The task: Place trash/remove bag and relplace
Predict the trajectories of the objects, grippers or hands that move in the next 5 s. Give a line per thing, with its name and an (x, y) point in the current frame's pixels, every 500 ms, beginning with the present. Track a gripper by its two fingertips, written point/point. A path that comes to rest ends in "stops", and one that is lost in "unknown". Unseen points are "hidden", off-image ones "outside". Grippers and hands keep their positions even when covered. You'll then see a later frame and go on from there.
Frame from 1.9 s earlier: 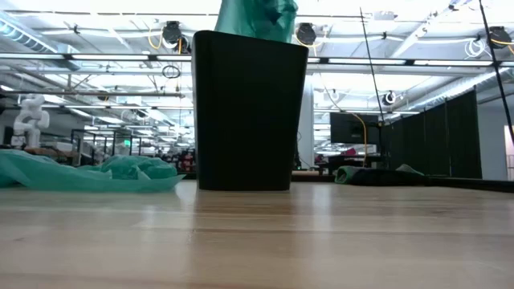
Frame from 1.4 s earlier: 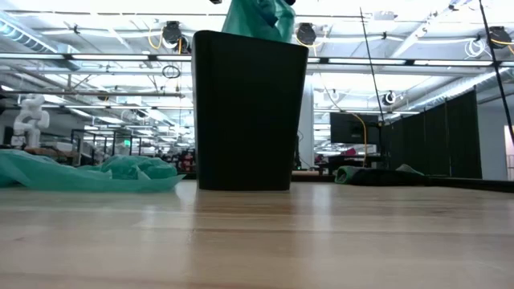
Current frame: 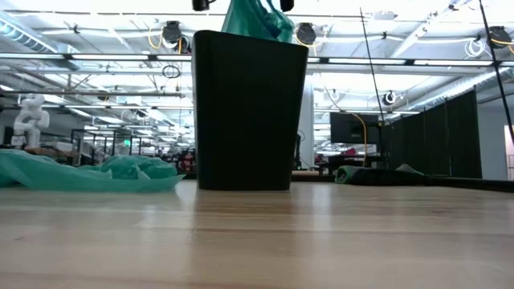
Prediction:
filled green trash bag: (257, 50) (258, 28) (267, 12) (298, 11) (349, 15) (383, 45) (402, 79) (404, 106) (406, 134) (407, 144) (407, 139)
robot's left gripper: outside outside outside outside outside (135, 4)/outside (134, 6)/outside (133, 7)/outside (129, 15)/(133, 4) (129, 18)/(133, 7) (134, 26)/(139, 17)
robot's right gripper: outside outside outside outside outside outside outside (399, 66)/(399, 66) (394, 104)/(394, 104) (393, 105)/(399, 105) (398, 80)/(411, 84)

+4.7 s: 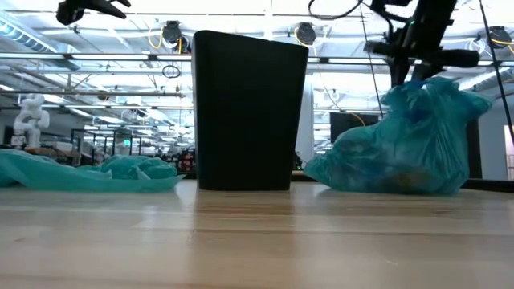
filled green trash bag: (407, 144) (407, 136) (409, 131) (412, 132) stops
robot's left gripper: (130, 20)/(134, 10) (137, 31)/(142, 22) (140, 35)/(146, 27) (140, 35)/(146, 27) (133, 40)/(134, 31) (101, 103)/(101, 100) (140, 135)/(149, 133) (148, 148)/(160, 145) (155, 156)/(168, 155) (145, 185)/(159, 185) (158, 180)/(158, 180)
robot's right gripper: (394, 99)/(406, 100) (399, 58)/(410, 64) (428, 33)/(434, 36) (377, 8)/(380, 12) (357, 28)/(357, 28) (365, 43)/(365, 43) (353, 32)/(353, 32) (353, 32)/(353, 32) (353, 32)/(353, 32) (353, 32)/(353, 32) (348, 34)/(348, 34)

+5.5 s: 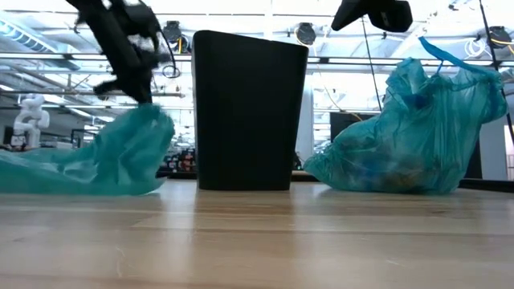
empty green trash bag: (99, 161) (134, 103) (143, 22) (172, 13) (201, 5) (220, 6) (237, 10) (239, 15) (245, 18) (235, 21) (237, 26)
robot's left gripper: (152, 113)/(152, 113) (145, 28)/(145, 28) outside outside outside outside outside outside (209, 1)/(209, 1) outside outside
robot's right gripper: (335, 30)/(335, 30) (323, 36)/(323, 36) (311, 28)/(311, 28) (311, 28)/(311, 28) (331, 41)/(331, 41) (339, 33)/(339, 33) (340, 26)/(340, 26) outside outside (230, 1)/(230, 1) (223, 22)/(223, 22)

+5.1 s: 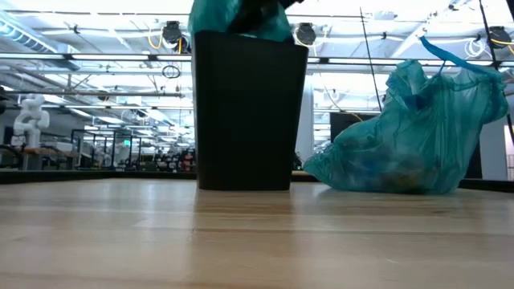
empty green trash bag: (239, 27) (251, 25) (255, 25) (241, 30) (241, 38) (244, 47) (247, 56) (249, 55) (251, 53) (251, 52) (245, 54)
robot's left gripper: outside outside outside outside outside (237, 10)/(237, 10) (255, 20)/(255, 20) (274, 25)/(274, 25) (259, 16)/(259, 16) outside (251, 15)/(252, 8)
robot's right gripper: (229, 31)/(229, 31) (255, 3)/(255, 3) (285, 10)/(285, 10) (229, 31)/(229, 31) (256, 28)/(256, 28) (300, 16)/(300, 16) (299, 15)/(299, 15) (325, 10)/(325, 10) outside outside (283, 3)/(286, 8)

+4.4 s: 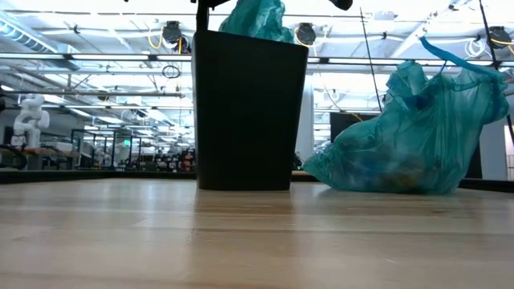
empty green trash bag: (252, 52) (246, 54) (240, 55) (235, 56) (235, 56) (235, 56) (235, 56) (235, 56) (227, 58) (221, 58) (218, 58)
robot's left gripper: outside (251, 14)/(252, 9) outside outside outside outside outside outside (205, 21)/(211, 16) (173, 36)/(175, 36) (158, 42)/(160, 41)
robot's right gripper: outside (291, 8)/(293, 12) (274, 2)/(277, 8) (271, 3)/(274, 9) (276, 12)/(278, 17) (286, 29)/(288, 33) (295, 36)/(296, 40) (296, 35)/(296, 39) (295, 34)/(296, 38) (276, 2)/(276, 8) (246, 22)/(248, 34)

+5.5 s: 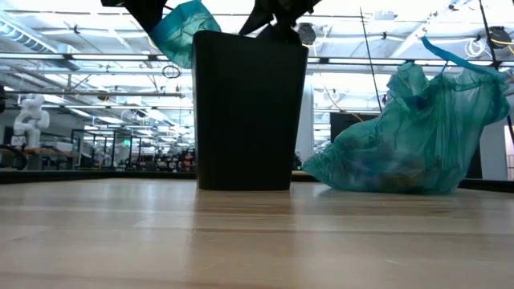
empty green trash bag: (218, 58) (219, 58) (234, 50) (245, 47) (246, 51) (247, 52) (246, 51) (248, 49) (250, 44) stops
robot's left gripper: (158, 42)/(159, 41) (158, 42)/(159, 41) (158, 42)/(159, 41) (159, 42)/(160, 41) (158, 37)/(159, 37) (156, 32)/(157, 31) (155, 32)/(156, 31) (160, 46)/(162, 43) (160, 22)/(165, 14) (168, 10)/(172, 2) outside
robot's right gripper: (242, 35)/(250, 47) (239, 46)/(246, 57) (274, 23)/(274, 23) (330, 8)/(330, 8) (343, 20)/(343, 20) (327, 44)/(327, 44) (322, 45)/(323, 47) (343, 30)/(347, 38) (360, 7)/(364, 18) (373, 3)/(375, 7) outside

